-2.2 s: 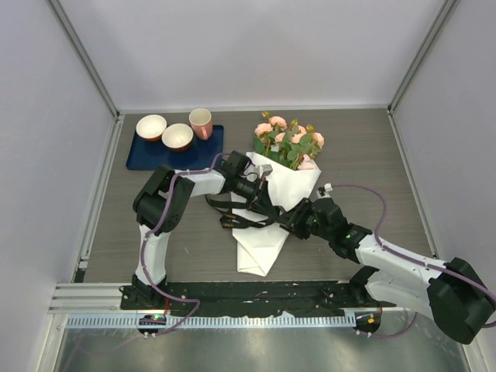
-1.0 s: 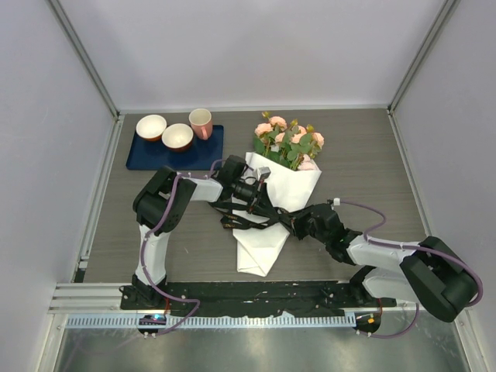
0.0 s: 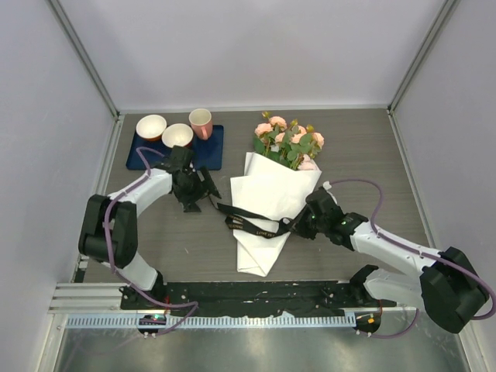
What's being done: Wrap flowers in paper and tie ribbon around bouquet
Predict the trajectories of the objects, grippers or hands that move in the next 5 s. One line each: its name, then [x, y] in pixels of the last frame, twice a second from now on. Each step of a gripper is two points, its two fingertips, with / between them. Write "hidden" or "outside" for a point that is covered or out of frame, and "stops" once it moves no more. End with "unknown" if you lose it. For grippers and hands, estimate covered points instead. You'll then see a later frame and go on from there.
pink rose bouquet in white paper: [276, 188] [276, 188] [276, 188] [278, 187] [279, 186] [275, 180] [267, 178] stops
black ribbon with gold lettering: [250, 222] [253, 221] [261, 215] [269, 208] [271, 211] [266, 213] [261, 209] stops
robot's left gripper: [201, 210]/[220, 197] [210, 202]/[210, 202] [199, 188]/[199, 188] [187, 182]/[187, 182] [181, 199]/[181, 199] [130, 218]/[130, 218] [110, 214]/[110, 214] [123, 210]/[127, 196] [177, 206]/[192, 185] [186, 208]/[193, 193] [195, 202]/[195, 202]
robot's right gripper: [286, 228]/[286, 228] [296, 231]/[296, 231] [319, 218]/[319, 218] [342, 204]/[342, 204] [348, 212]/[348, 212] [371, 212]/[371, 212] [391, 210]/[391, 210] [372, 203]/[376, 209] [339, 191]/[358, 207] [338, 197]/[356, 212] [338, 203]/[355, 217]

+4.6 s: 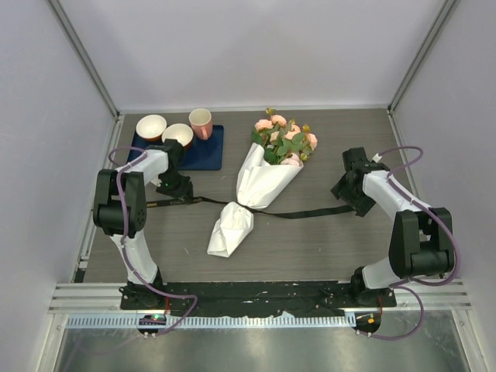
pink rose bouquet in white paper: [265, 177] [266, 178] [274, 181] stops
black ribbon with gold lettering: [260, 208] [261, 209] [285, 212] [268, 206] [261, 198] [256, 199] [250, 201] [248, 201] [248, 201] [248, 201] [244, 204]
robot's left gripper: [189, 203]/[191, 199] [204, 203]/[204, 203] [231, 200]/[231, 200] [252, 200]/[252, 200] [252, 218]/[252, 218] [252, 221]/[252, 221] [265, 202]/[265, 202] [258, 204]/[258, 204] [251, 197]/[251, 197] stops
robot's right gripper: [339, 199]/[357, 214] [340, 207]/[352, 217] [364, 218]/[364, 218] [303, 185]/[303, 185] [240, 175]/[240, 175] [227, 203]/[228, 203] [267, 182]/[285, 181] [230, 240]/[239, 223] [229, 218]/[233, 209] [235, 213]/[236, 210] [229, 217]/[229, 217]

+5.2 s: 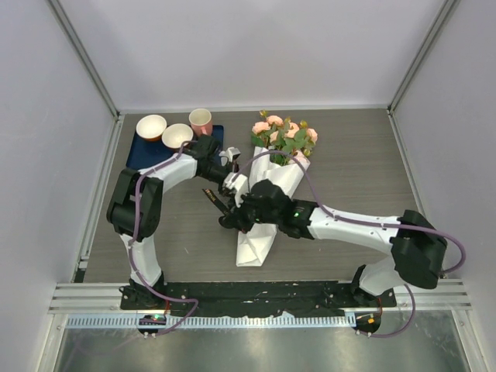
black ribbon with gold lettering: [240, 206] [244, 207] [244, 208] [243, 210] [243, 211] [243, 212] [243, 213] [245, 213] [258, 214] [261, 214] [263, 214]
robot's left gripper: [252, 198]/[252, 198] [253, 198]/[253, 198] [256, 200]/[256, 200] [257, 200]/[257, 200] [257, 201]/[257, 201] [257, 202]/[257, 202] [258, 201]/[258, 201] [258, 200]/[258, 200] [256, 200]/[256, 200] [249, 197]/[249, 197] [240, 196]/[240, 196]
robot's right gripper: [225, 221]/[225, 221] [257, 218]/[257, 218] [271, 222]/[288, 216] [239, 222]/[246, 213] [245, 215]/[248, 210] [247, 213]/[247, 213] [252, 213]/[252, 213] [265, 223]/[265, 223] [327, 224]/[327, 224] [292, 212]/[306, 214] [260, 214]/[269, 209]

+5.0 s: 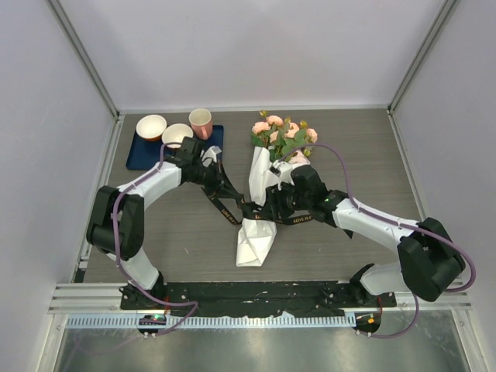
robot's left gripper: [239, 196]/[239, 196] [232, 195]/[232, 195] [229, 201]/[229, 201] [226, 206]/[226, 206] [204, 216]/[215, 210] [260, 184]/[267, 185] [253, 201]/[260, 206] [255, 204]/[260, 209] [262, 203]/[262, 203] [269, 206]/[269, 206] [270, 205]/[270, 205]
robot's right gripper: [260, 215]/[268, 210] [258, 218]/[265, 214] [259, 219]/[265, 215] [263, 217]/[263, 216] [261, 220]/[261, 220] [264, 224]/[264, 224] [266, 223]/[266, 223] [264, 222]/[264, 222] [268, 229]/[268, 229] [266, 216]/[266, 216] [267, 210]/[267, 210]

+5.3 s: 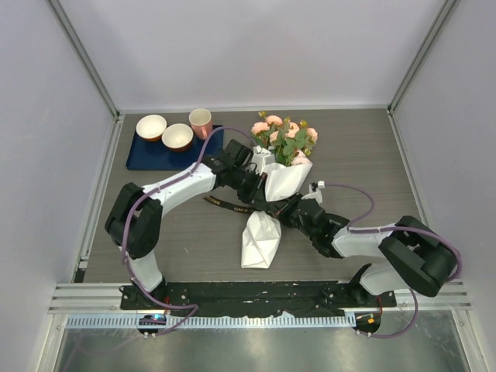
robot's left gripper: [267, 210]/[267, 210] [262, 221]/[262, 221] [261, 218]/[261, 218] [260, 221]/[260, 221] [259, 222]/[259, 222] [259, 222]/[259, 222] [260, 223]/[260, 223] [258, 226]/[259, 226] [259, 193]/[261, 194] [260, 203]/[264, 207] [262, 211]/[266, 216]
robot's right gripper: [266, 203]/[266, 203] [264, 206]/[264, 206] [270, 204]/[273, 209] [269, 211]/[273, 216] [268, 208]/[276, 216] [265, 211]/[272, 219] [261, 209]/[265, 216] [259, 210]/[259, 210] [263, 213]/[263, 213] [266, 208]/[266, 208] [269, 207]/[269, 207]

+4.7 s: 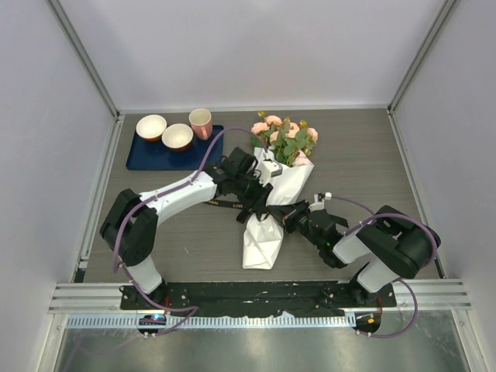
robot's left gripper: [261, 206]/[265, 211] [265, 212]/[265, 212] [267, 212]/[267, 212] [269, 213]/[269, 213] [270, 212]/[270, 212] [270, 211]/[270, 211] [244, 206]/[258, 210] [250, 221]/[259, 223] [248, 222]/[259, 224] [242, 218]/[242, 218] [235, 219]/[235, 219]
robot's right gripper: [268, 207]/[268, 207] [270, 207]/[270, 208] [273, 212]/[280, 218] [275, 205]/[284, 202] [271, 206]/[280, 201] [271, 209]/[272, 208] [274, 206]/[274, 206] [273, 207]/[273, 207] [273, 207]/[273, 207] [288, 197]/[288, 197] [303, 199]/[303, 199]

